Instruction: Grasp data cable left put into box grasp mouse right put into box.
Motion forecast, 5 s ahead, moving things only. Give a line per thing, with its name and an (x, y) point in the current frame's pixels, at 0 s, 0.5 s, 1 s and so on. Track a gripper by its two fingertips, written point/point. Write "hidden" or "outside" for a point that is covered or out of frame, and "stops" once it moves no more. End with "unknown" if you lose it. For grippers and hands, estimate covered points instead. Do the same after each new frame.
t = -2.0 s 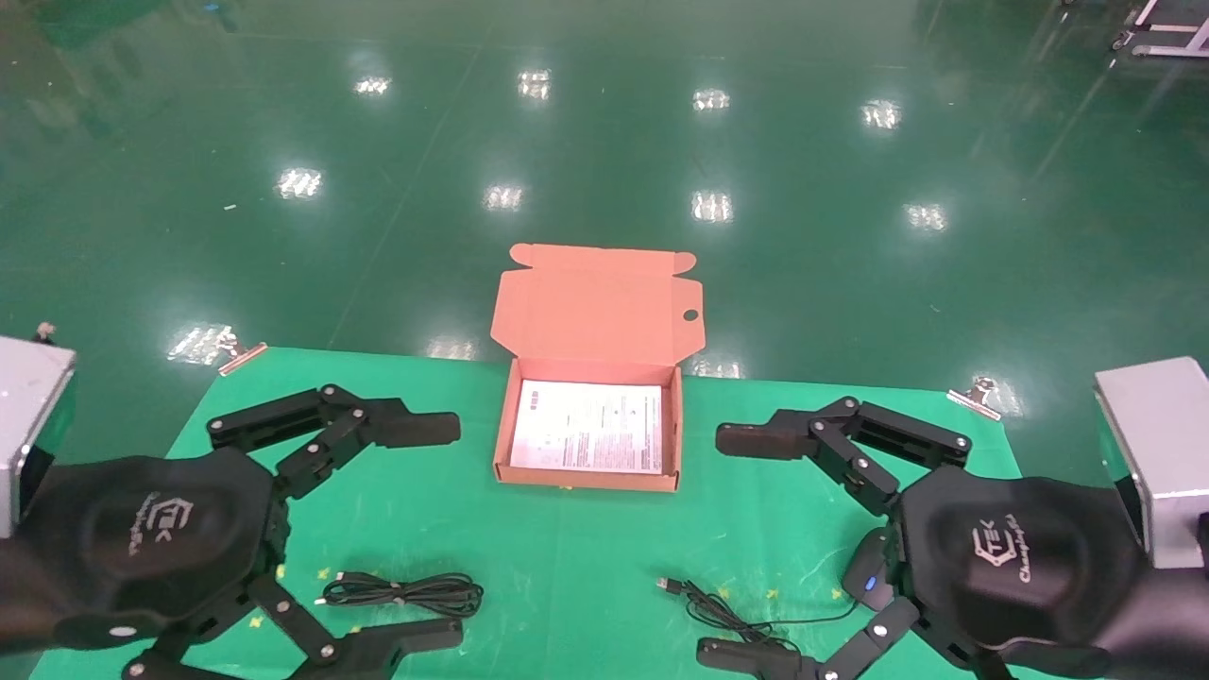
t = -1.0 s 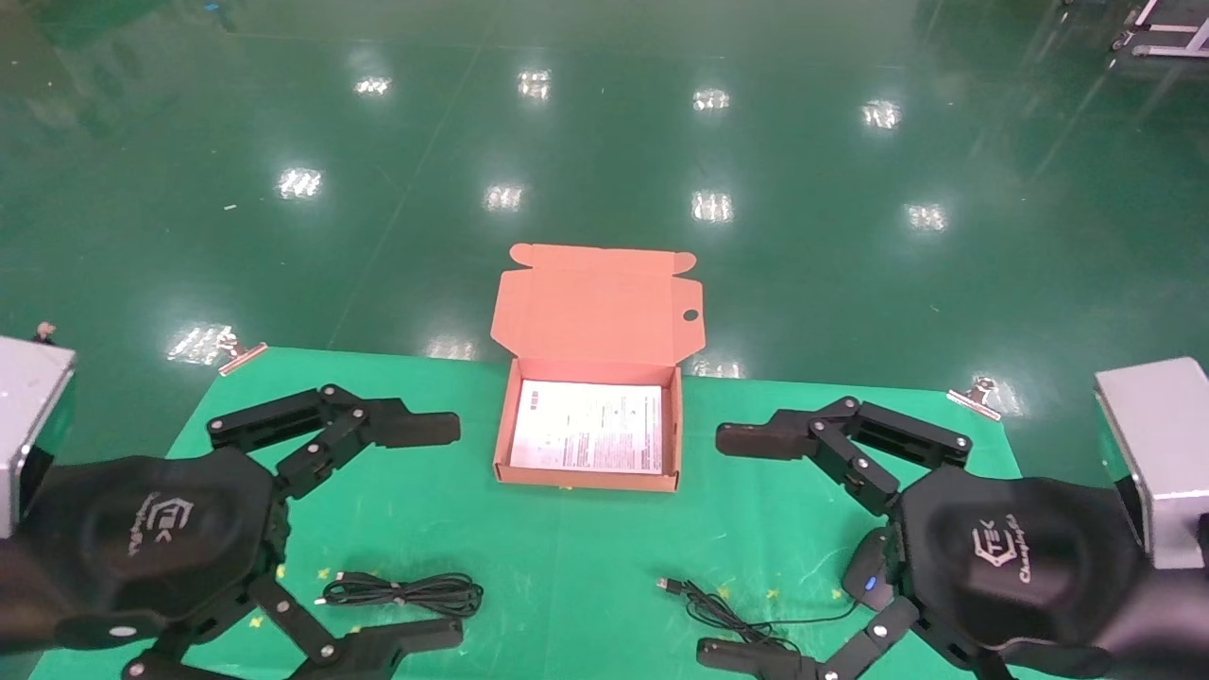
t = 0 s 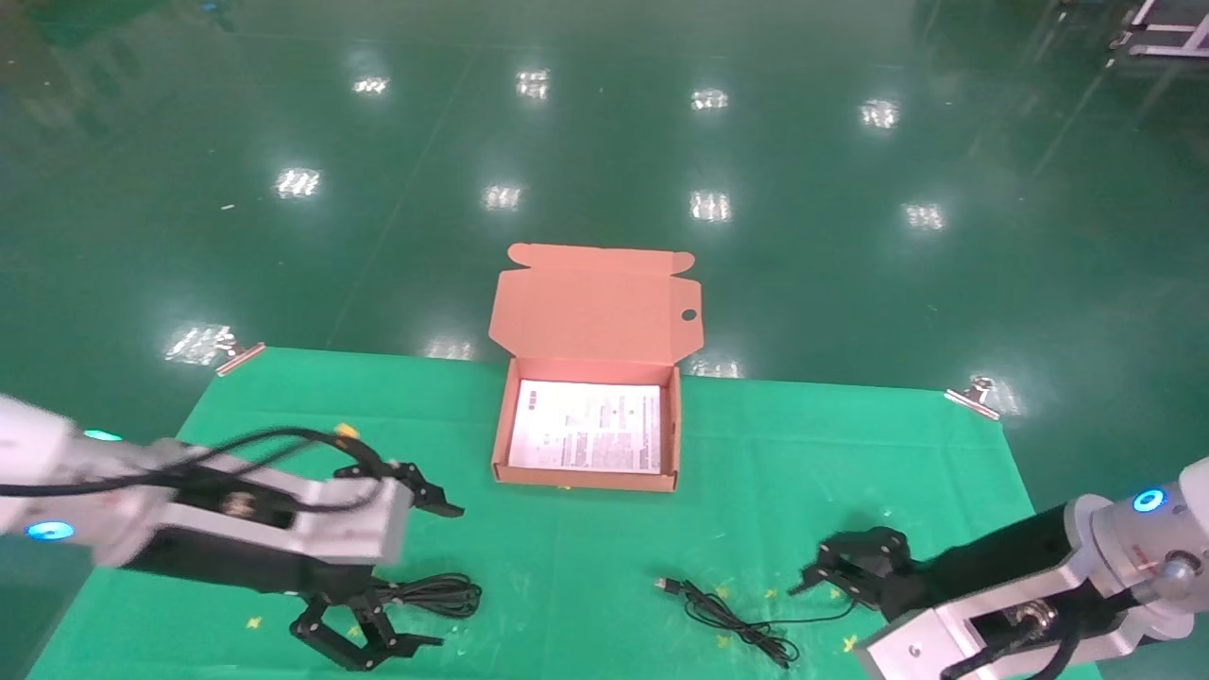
black coiled data cable: (404, 593) (404, 593) (404, 593) (404, 593) (404, 593) (404, 593) (404, 593) (407, 581) (396, 511) (393, 415) (440, 269)
black wired mouse: (875, 567) (875, 567) (875, 567) (875, 567) (875, 567) (875, 567) (875, 567) (875, 567) (883, 543) (858, 480) (688, 280)
robot's left gripper: (426, 645)/(448, 545) (391, 636)/(412, 552) (391, 630)/(394, 555) (389, 629)/(389, 557) (381, 624)/(379, 554) (381, 620)/(379, 553) (384, 614)/(383, 562) (387, 600)/(386, 578) (376, 566)/(376, 559) (373, 413)/(372, 407) (411, 274)/(410, 267)
robot's right gripper: outside/(803, 617) outside/(819, 610) outside/(794, 602) (779, 673)/(765, 591) (758, 668)/(746, 590) (757, 666)/(745, 592) (752, 655)/(744, 602) (747, 639)/(744, 618) (761, 599)/(761, 592) (777, 378)/(778, 373) (639, 142)/(640, 137)

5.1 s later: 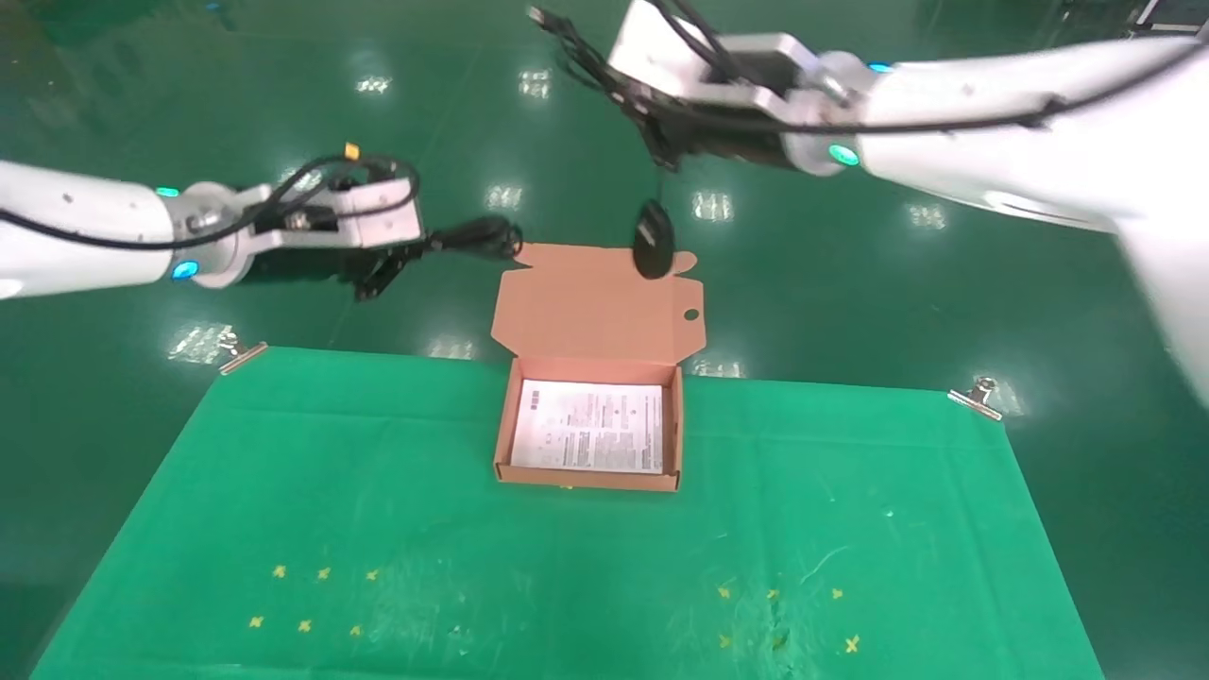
black coiled data cable: (450, 240) (436, 195) (370, 243) (349, 260) (381, 277) (420, 297) (459, 317) (559, 349) (601, 395) (591, 429) (588, 429)
black wired mouse: (654, 240) (603, 213) (600, 291) (586, 381) (581, 416) (581, 436) (580, 455) stops
robot's left gripper: (413, 255)/(412, 248) (395, 219)/(393, 212) (331, 262)/(330, 255) (313, 276)/(311, 270) (312, 277)/(310, 271) (337, 291)/(336, 285) (445, 336)/(444, 331) (537, 369)/(536, 364) (574, 396)/(573, 391) (570, 384)/(568, 372) (539, 291)/(526, 256)
robot's right gripper: (615, 116)/(617, 112) (569, 97)/(570, 92) (562, 192)/(564, 188) (532, 288)/(533, 284) (550, 355)/(552, 352) (570, 369)/(572, 365) (635, 343)/(645, 325) (735, 315)/(763, 270) (753, 322)/(790, 259) (755, 308)/(795, 242) (756, 247)/(793, 170)

